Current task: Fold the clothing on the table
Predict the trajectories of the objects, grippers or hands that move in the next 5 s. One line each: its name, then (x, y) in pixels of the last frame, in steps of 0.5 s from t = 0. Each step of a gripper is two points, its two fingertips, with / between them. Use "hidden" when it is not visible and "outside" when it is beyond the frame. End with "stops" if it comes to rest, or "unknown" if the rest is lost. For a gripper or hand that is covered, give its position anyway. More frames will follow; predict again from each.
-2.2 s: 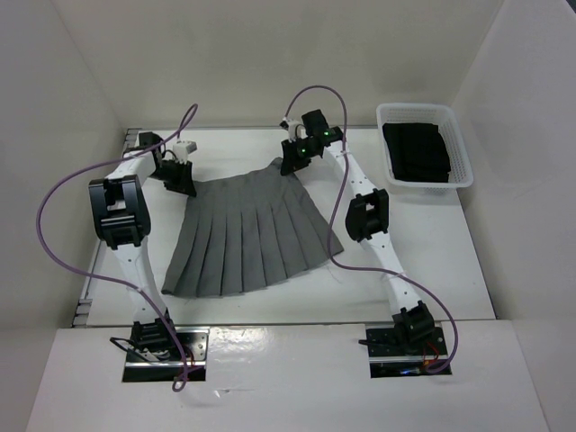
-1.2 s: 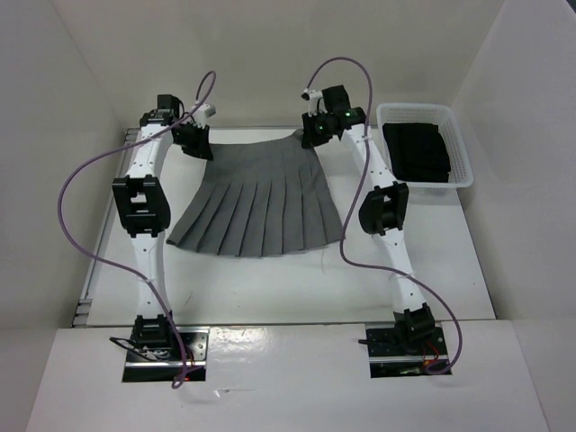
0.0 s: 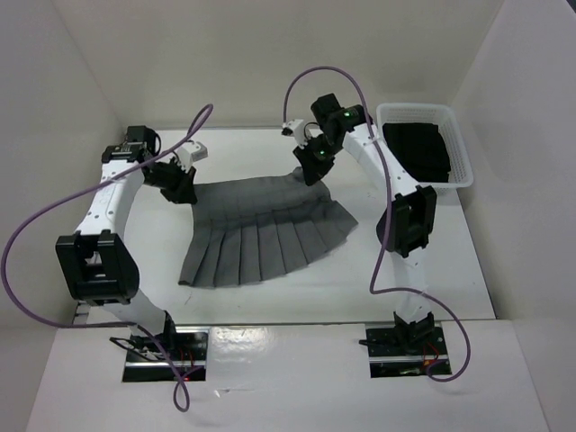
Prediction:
gray pleated skirt: (259, 228) (282, 262) (284, 278) (287, 285) (287, 285) (287, 285) (279, 267) (268, 240) (262, 218) (258, 199) (258, 199)
robot's left gripper: (196, 201)/(196, 201) (184, 217)/(190, 224) (177, 215)/(183, 223) (167, 217)/(175, 224) (152, 218)/(176, 234) (143, 220)/(171, 231) (128, 221)/(158, 228) (124, 218)/(154, 223) (125, 215)/(154, 220) (131, 209)/(158, 214) (184, 206)/(203, 209)
robot's right gripper: (308, 184)/(309, 183) (320, 217)/(321, 216) (318, 308)/(318, 297) (328, 310)/(327, 286) (305, 287)/(309, 261) (309, 298)/(311, 273) (317, 305)/(320, 280) (312, 257)/(316, 232) (288, 216)/(291, 191) (297, 196)/(307, 173) (315, 174)/(333, 153)

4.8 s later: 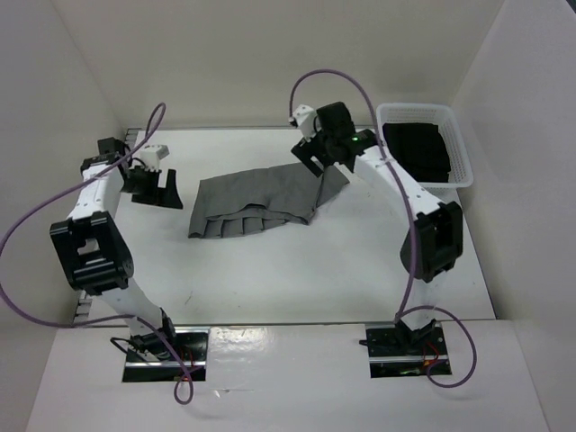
robot's left gripper: (161, 203)/(183, 206) (193, 204)/(210, 206) (191, 199)/(208, 201) (198, 198)/(211, 199) (207, 201)/(213, 202) (210, 205)/(211, 205) (209, 211)/(210, 211) (208, 213)/(209, 213) (207, 215)/(208, 215) stops
robot's right gripper: (311, 167)/(329, 146) (315, 187)/(333, 167) (316, 187)/(334, 168) (318, 186)/(336, 167) (317, 186)/(336, 168) (327, 190)/(346, 182) (316, 188)/(333, 182) (316, 193)/(328, 189) (319, 192)/(319, 192) (310, 190)/(325, 186) (324, 185)/(341, 182)

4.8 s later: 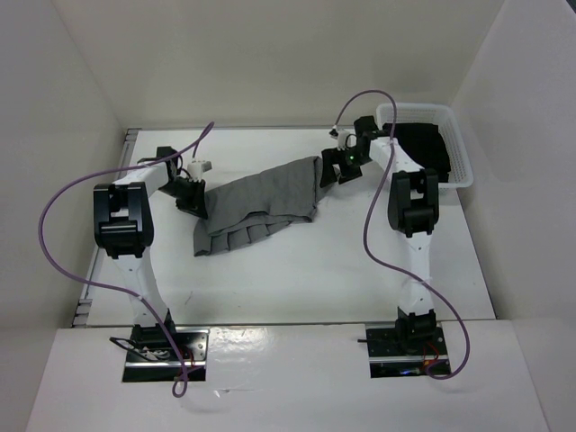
gray pleated skirt: (256, 203) (256, 204) (256, 205) (255, 207) (256, 203) (243, 203) (233, 216) (230, 220) (228, 220) (229, 215) (229, 215)
robot's left gripper: (205, 217)/(206, 217) (205, 218)/(206, 218) (205, 219)/(205, 219) (204, 220)/(205, 220) (204, 220)/(205, 220) (202, 222)/(203, 222) (202, 225)/(203, 225) (203, 224)/(203, 225) (195, 222)/(198, 223) (118, 190)/(145, 190) (96, 193)/(130, 192)
robot's right gripper: (320, 187)/(337, 183) (322, 185)/(338, 183) (309, 186)/(323, 183) (300, 194)/(302, 194) (305, 179)/(305, 179) (261, 176)/(261, 176) (239, 193)/(239, 193) (204, 222)/(217, 201) (198, 244)/(206, 219) (217, 214)/(228, 188) (256, 201)/(275, 178)

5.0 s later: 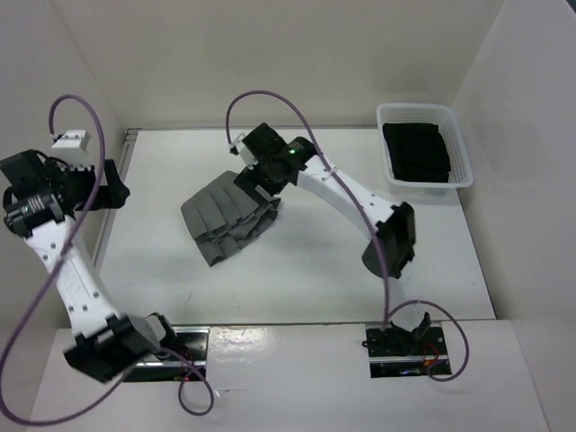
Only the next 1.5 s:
robot's left gripper: (93, 190)/(128, 190) (107, 219)/(140, 212) (105, 219)/(139, 212) (99, 220)/(135, 212)
robot's right gripper: (262, 200)/(282, 177) (396, 191)/(431, 190) (432, 201)/(468, 211) (428, 201)/(464, 210)

